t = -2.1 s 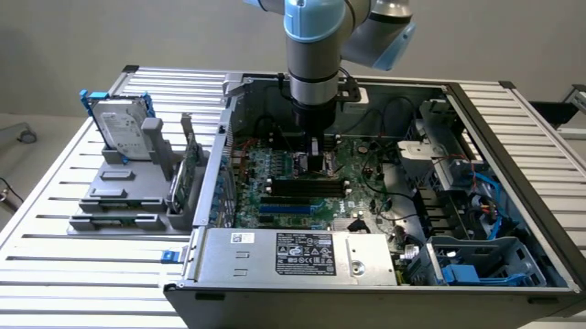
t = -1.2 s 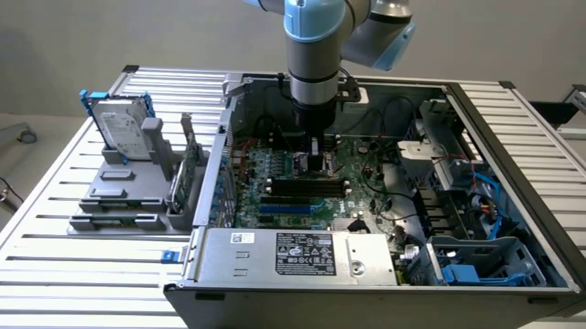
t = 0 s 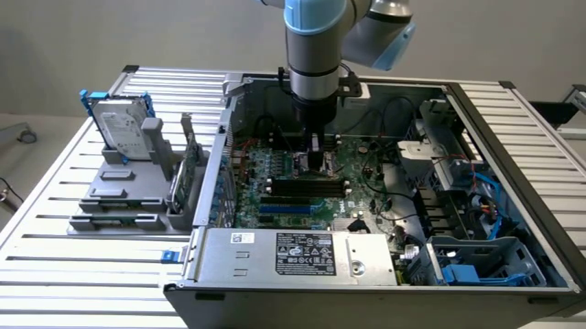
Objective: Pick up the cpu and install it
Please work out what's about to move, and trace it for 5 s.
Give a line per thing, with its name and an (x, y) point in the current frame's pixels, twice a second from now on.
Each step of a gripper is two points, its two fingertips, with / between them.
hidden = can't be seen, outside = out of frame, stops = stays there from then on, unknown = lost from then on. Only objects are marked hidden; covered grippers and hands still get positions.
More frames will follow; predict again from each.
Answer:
gripper: (315, 170)/(314, 150) (315, 165)/(315, 149) (316, 157)/(315, 150) (318, 151)/(318, 150) (324, 148)/(324, 148) (332, 146)/(332, 146) (340, 143)/(340, 142) (351, 141)/(351, 141) (362, 141)/(362, 141) (371, 142)/(371, 142) (370, 143)/(370, 143)

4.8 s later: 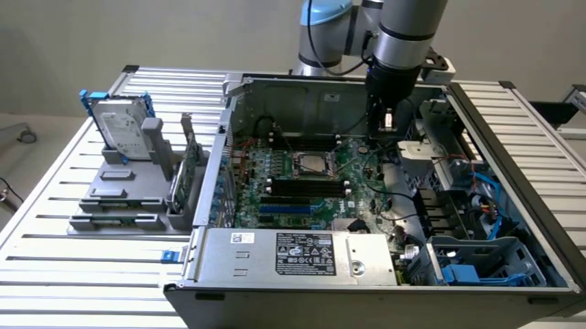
metal CPU socket retention frame: (343, 155) (343, 155) (343, 155) (342, 155) (339, 154) (334, 152) (327, 153) (319, 155) (315, 159) stops
gripper: (371, 143)/(371, 143) (369, 144)/(369, 144) (366, 145)/(366, 145) (360, 145)/(360, 145) (354, 144)/(354, 144) (348, 144)/(348, 144) (338, 143)/(338, 143) (327, 143)/(327, 143) (316, 144)/(316, 143) (306, 145)/(306, 145) (301, 148)/(301, 148)

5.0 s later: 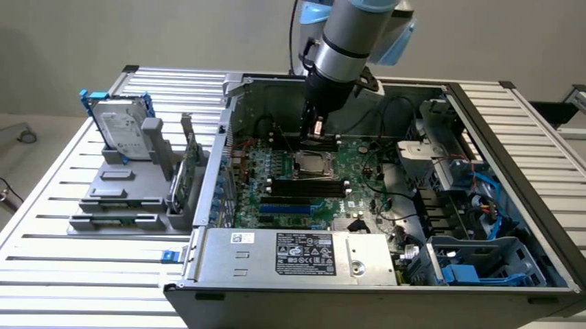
gripper: (301, 148)/(301, 148) (300, 151)/(300, 151) (298, 154)/(298, 154) (296, 157)/(296, 157) stops

